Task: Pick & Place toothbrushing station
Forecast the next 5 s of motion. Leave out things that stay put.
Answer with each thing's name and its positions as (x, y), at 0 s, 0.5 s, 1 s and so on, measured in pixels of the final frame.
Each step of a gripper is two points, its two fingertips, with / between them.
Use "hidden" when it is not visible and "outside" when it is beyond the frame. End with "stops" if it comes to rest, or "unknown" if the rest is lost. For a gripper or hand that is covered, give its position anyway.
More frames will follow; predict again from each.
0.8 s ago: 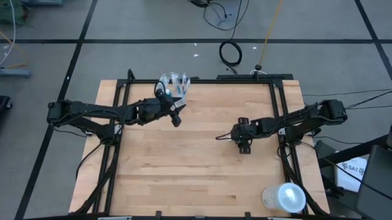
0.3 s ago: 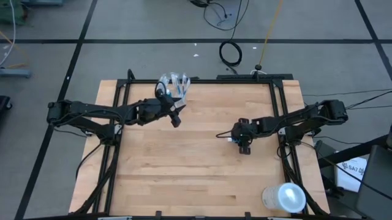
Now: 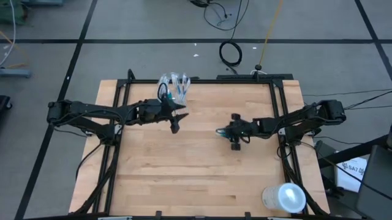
small teal bottle with white cap: (221, 132) (209, 119) (209, 117) (209, 117) (209, 118) (209, 118) hidden hidden hidden hidden hidden
robot's left gripper: (185, 105)/(188, 112) (190, 110)/(192, 118) (201, 116)/(201, 124) (211, 113)/(210, 122) (211, 113)/(211, 122) (211, 114)/(211, 118) (206, 110)/(207, 114) (176, 94)/(178, 97) (170, 88)/(173, 90) (173, 88)/(175, 91) (173, 92)/(176, 95)
robot's right gripper: (224, 138)/(224, 132) (207, 121)/(209, 115) (208, 121)/(209, 114) stops

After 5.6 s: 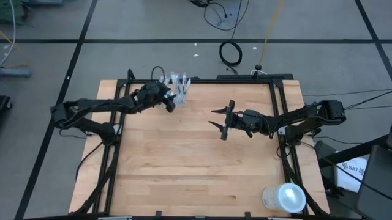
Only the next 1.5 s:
robot's left gripper: (172, 89)/(177, 95) (157, 93)/(160, 97) (148, 109)/(148, 110) (143, 121)/(143, 122)
robot's right gripper: (208, 121)/(211, 111) (217, 122)/(218, 116) (239, 125)/(239, 124) (248, 133)/(248, 133)

